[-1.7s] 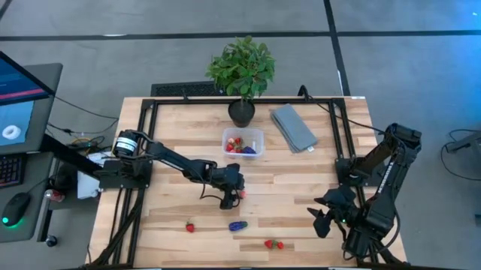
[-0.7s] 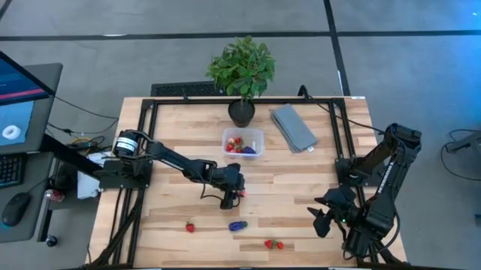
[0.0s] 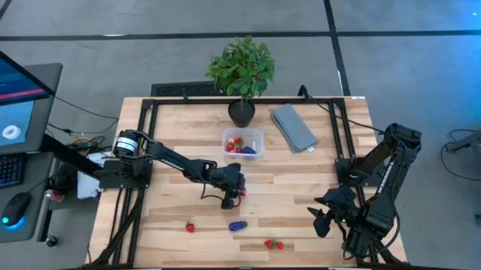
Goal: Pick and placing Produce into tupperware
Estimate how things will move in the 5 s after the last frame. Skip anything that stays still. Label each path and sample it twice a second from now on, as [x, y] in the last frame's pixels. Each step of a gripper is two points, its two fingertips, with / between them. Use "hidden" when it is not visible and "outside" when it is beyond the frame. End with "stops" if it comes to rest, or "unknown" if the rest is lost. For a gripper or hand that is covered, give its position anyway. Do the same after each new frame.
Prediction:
pink toy fruit: [243, 192] [249, 180] [255, 167] [258, 155] [251, 145] [247, 143] [245, 144] hidden hidden hidden [245, 146]
robot's left gripper: [245, 191]/[244, 195] [258, 188]/[258, 192] [267, 173]/[267, 177] [260, 151]/[260, 155] [250, 139]/[250, 143] [246, 137]/[246, 141] [244, 135]/[244, 139] [244, 135]/[245, 139] [244, 134]/[244, 138] [244, 132]/[245, 140] [233, 140]/[233, 148]

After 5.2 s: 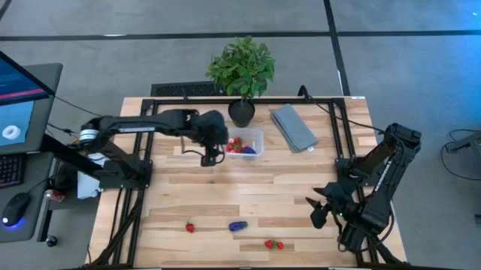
robot's left gripper: [224, 144]/[223, 153] [201, 153]/[200, 163] [185, 163]/[186, 174] [183, 195]/[184, 205] [181, 210]/[178, 220] [187, 219]/[182, 227] [190, 219]/[184, 228] [193, 218]/[184, 229] [195, 221]/[185, 231] stops
robot's right gripper: [306, 198]/[314, 188] [300, 188]/[309, 179] [300, 186]/[308, 177] [300, 185]/[308, 176] [301, 184]/[310, 174] [301, 186]/[309, 177] [301, 187]/[310, 178] [301, 188]/[309, 179] stops

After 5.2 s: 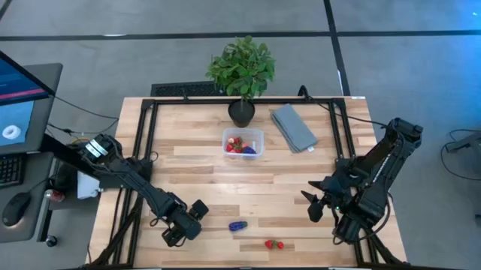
robot's left gripper: [198, 224]/[188, 233] [198, 224]/[189, 233] [195, 224]/[189, 230] [194, 223]/[189, 229] [205, 212]/[202, 218] [221, 194]/[218, 201] [232, 172]/[231, 179] [236, 145]/[236, 152] [236, 130]/[237, 137] [236, 122]/[236, 129] [237, 123]/[238, 129]
robot's right gripper: [301, 191]/[309, 182] [302, 193]/[309, 183] [302, 193]/[309, 183] [302, 193]/[309, 183] [302, 194]/[309, 184] [305, 199]/[311, 188] [308, 204]/[314, 192] [309, 203]/[315, 191] [307, 198]/[313, 187] [305, 193]/[312, 182] [303, 190]/[310, 180]

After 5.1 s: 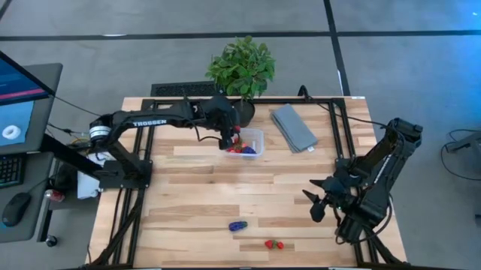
red strawberry: [237, 129] [240, 137] [242, 138] stops
robot's left gripper: [238, 124]/[239, 131] [242, 132]/[242, 138] [244, 133]/[244, 139] [245, 137]/[246, 142] [245, 136]/[246, 142] [243, 135]/[245, 143] [229, 139]/[229, 149] [212, 144]/[213, 153] [199, 149]/[202, 157] [197, 158]/[199, 167] [196, 169]/[197, 179]
robot's right gripper: [303, 190]/[310, 180] [303, 191]/[310, 181] [303, 190]/[310, 180] [302, 191]/[310, 181] [302, 191]/[310, 181] [302, 191]/[310, 181] [302, 189]/[309, 179] [300, 183]/[308, 174] [298, 179]/[307, 170] [295, 173]/[304, 164] [281, 177]/[290, 167]

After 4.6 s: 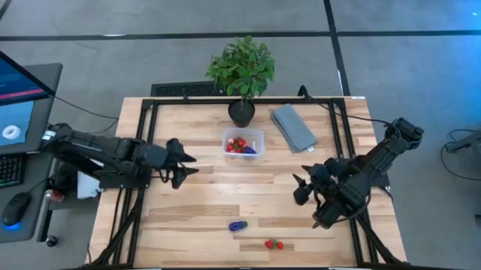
robot's left gripper: [197, 160]/[199, 169] [195, 172]/[196, 181] [205, 190]/[205, 200] [224, 207]/[223, 218] [233, 215]/[232, 226] [232, 217]/[232, 228] [230, 221]/[230, 232] [231, 220]/[231, 231] [233, 222]/[233, 232] [235, 221]/[235, 232] [237, 218]/[237, 231]
robot's right gripper: [293, 174]/[303, 165] [279, 177]/[287, 167] [264, 178]/[269, 166] [270, 182]/[272, 170] [283, 192]/[285, 180] [289, 196]/[292, 184] [291, 191]/[294, 179] [293, 188]/[296, 176] stops

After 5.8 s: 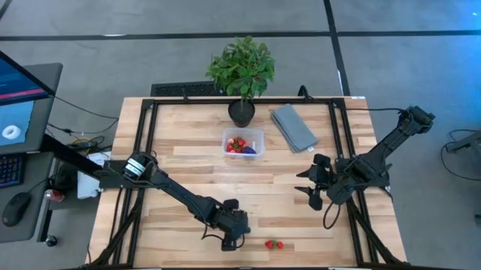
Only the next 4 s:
purple toy grapes: [242, 229] [242, 224] [243, 219] hidden hidden [246, 143] [243, 135] [245, 133] [248, 138]
robot's left gripper: [240, 224]/[240, 233] [240, 221]/[240, 228] [236, 208]/[236, 215] [232, 192]/[232, 199] [234, 179]/[234, 186] [245, 151]/[247, 158] [241, 131]/[243, 138] [241, 124]/[243, 130] [246, 133]/[248, 139]

